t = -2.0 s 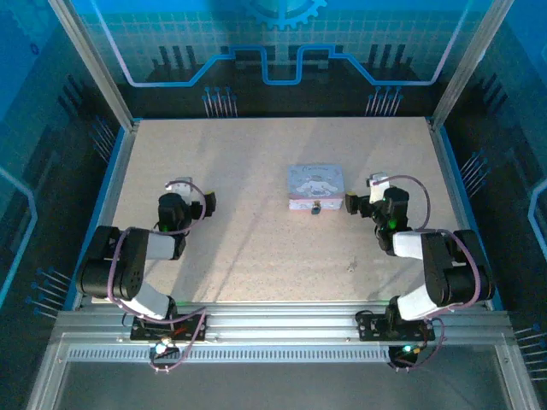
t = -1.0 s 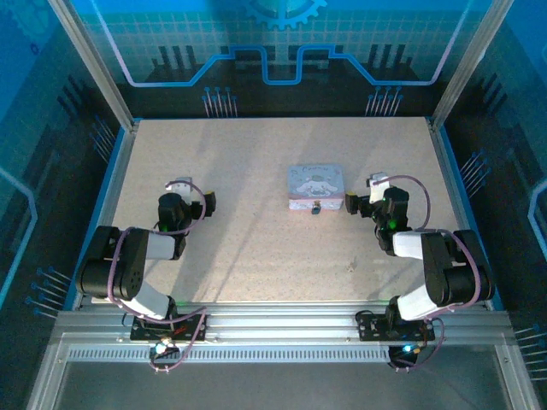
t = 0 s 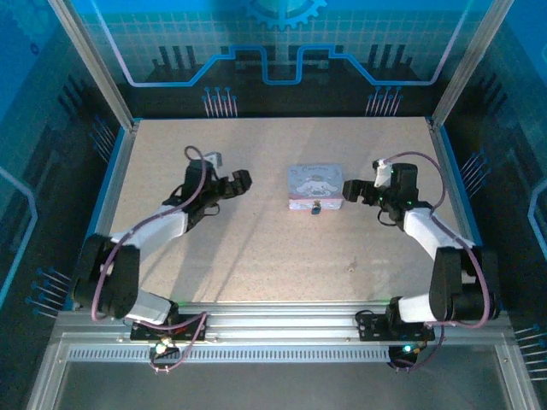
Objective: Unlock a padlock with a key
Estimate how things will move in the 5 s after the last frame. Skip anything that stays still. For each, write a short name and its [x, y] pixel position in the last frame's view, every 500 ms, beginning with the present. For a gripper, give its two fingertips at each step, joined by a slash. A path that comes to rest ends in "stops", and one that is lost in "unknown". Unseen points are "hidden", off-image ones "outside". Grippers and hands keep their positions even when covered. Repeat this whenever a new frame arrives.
blue and pink tin box: [316, 187] [316, 187] [313, 187] [294, 196] [289, 198] stops
small blue padlock: [315, 209] [315, 209] [312, 209] [288, 216] [282, 218] stops
robot's left gripper: [220, 180]/[245, 174] [276, 183]/[298, 178] [285, 183]/[306, 177] [268, 184]/[289, 178] [251, 183]/[274, 177] [248, 201]/[273, 199] [247, 208]/[272, 206] stops
robot's right gripper: [347, 186]/[372, 189] [336, 179]/[355, 187] [324, 181]/[340, 187] [306, 195]/[322, 199] [311, 198]/[334, 201] [343, 239]/[365, 242] [349, 264]/[364, 268] [350, 268]/[360, 271] [348, 266]/[357, 269] [349, 268]/[357, 270] [352, 268]/[356, 270]

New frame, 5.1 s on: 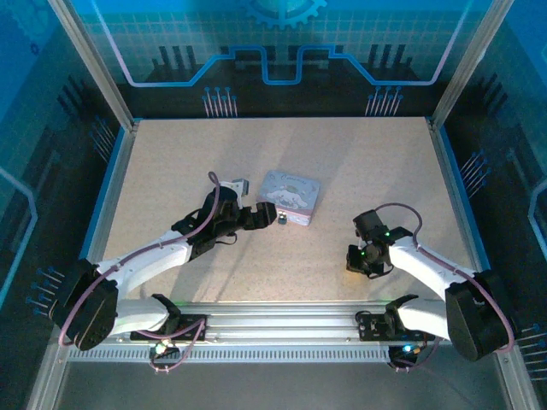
small silver key: hidden hidden [320, 225] [312, 223] [305, 222] [304, 221] stops
robot's left gripper: [247, 208]/[272, 207] [247, 209]/[272, 207] [257, 204]/[276, 206] [286, 210]/[294, 215] [300, 212]/[305, 216] [304, 213]/[306, 214] [303, 211]/[303, 211] [302, 208]/[302, 208] [301, 206]/[301, 206] [300, 204]/[300, 204] [293, 200]/[299, 204]
robot's right gripper: [352, 268]/[355, 269] [352, 265]/[352, 265] [334, 235]/[335, 235] [313, 219]/[313, 219] [308, 222]/[309, 222] [306, 224]/[306, 224] [312, 218]/[316, 213] [306, 220]/[309, 213] [301, 222]/[303, 218] stops

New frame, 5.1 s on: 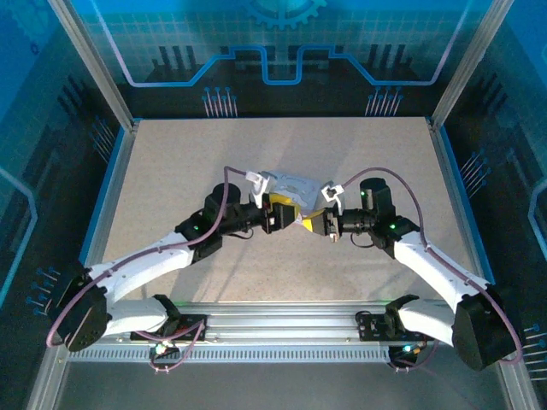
small silver key: [301, 220] [301, 211] [301, 202] [301, 194] [300, 194] [298, 195] [297, 195] [297, 195] [297, 195] [297, 196] [302, 194]
robot's left gripper: [288, 197]/[298, 204] [257, 207]/[282, 217] [246, 223]/[273, 228] [259, 230]/[281, 236] [267, 227]/[287, 232] [270, 217]/[287, 221] [274, 215]/[289, 218] [278, 214]/[289, 216] [281, 214]/[290, 216] [286, 216]/[292, 217] [287, 217]/[292, 218]
robot's right gripper: [305, 221]/[305, 221] [312, 216]/[312, 216] [310, 199]/[310, 199] [304, 195]/[304, 195] [303, 196]/[303, 196] [301, 198]/[301, 198] [301, 198]/[301, 198] [301, 198]/[301, 198] [301, 198]/[301, 198] [300, 200]/[300, 200] [304, 196]/[304, 196]

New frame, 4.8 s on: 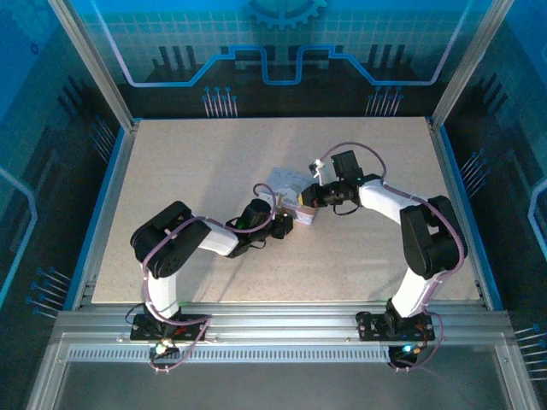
small silver key: [297, 197] [308, 188] [317, 212] [312, 218] [307, 224] [302, 230] [300, 229] [299, 228] stops
robot's right gripper: [302, 200]/[302, 200] [312, 189]/[312, 189] [321, 215]/[321, 215] [312, 238]/[312, 237] [308, 240]/[308, 240] [305, 234]/[305, 234] [304, 233]/[304, 233] stops

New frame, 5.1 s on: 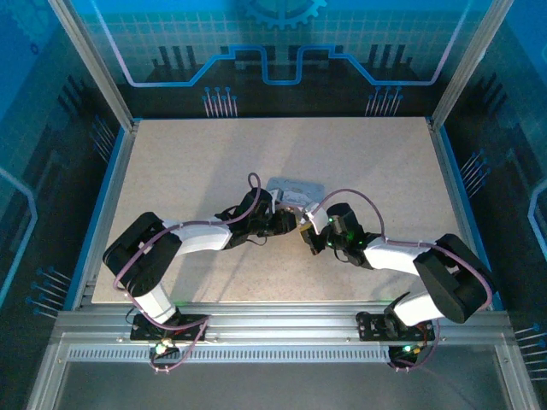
small blue padlock: [294, 219] [295, 218] [298, 217] [301, 218] [301, 220] [300, 222] [298, 225] [296, 229] [295, 230] stops
small silver key: [299, 224] [299, 223] [301, 222] [304, 223] [305, 225] [306, 227] [304, 231] [301, 235] [299, 236] stops
robot's left gripper: [292, 221]/[296, 220] [293, 219]/[297, 219] [296, 219]/[300, 218] [299, 219]/[302, 218] [300, 220]/[305, 220] [297, 224]/[308, 222] [282, 222]/[295, 218] [276, 229]/[287, 222] [278, 230]/[286, 222] [282, 233]/[288, 225] [285, 234]/[290, 226]

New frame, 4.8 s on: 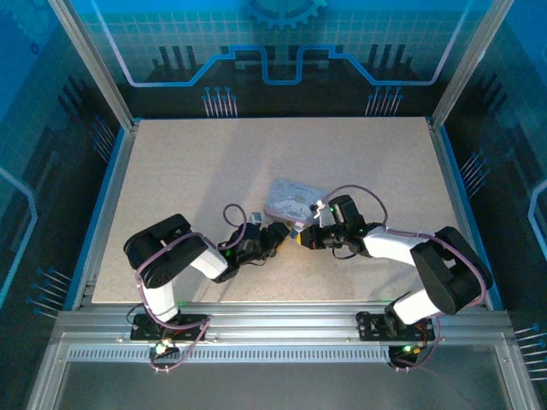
robot's left gripper: [284, 235]/[290, 227] [288, 232]/[292, 226] [289, 229]/[290, 227] [287, 226]/[288, 225] [288, 221]/[288, 220] stops
robot's right gripper: [299, 239]/[300, 239] [297, 240]/[297, 240] [298, 236]/[303, 237] [302, 223]/[317, 214] [297, 249]/[306, 227] [296, 245]/[301, 229] [292, 240]/[297, 227] [293, 235]/[295, 229] [293, 233]/[296, 226] [295, 232]/[298, 225] [299, 230]/[302, 223]

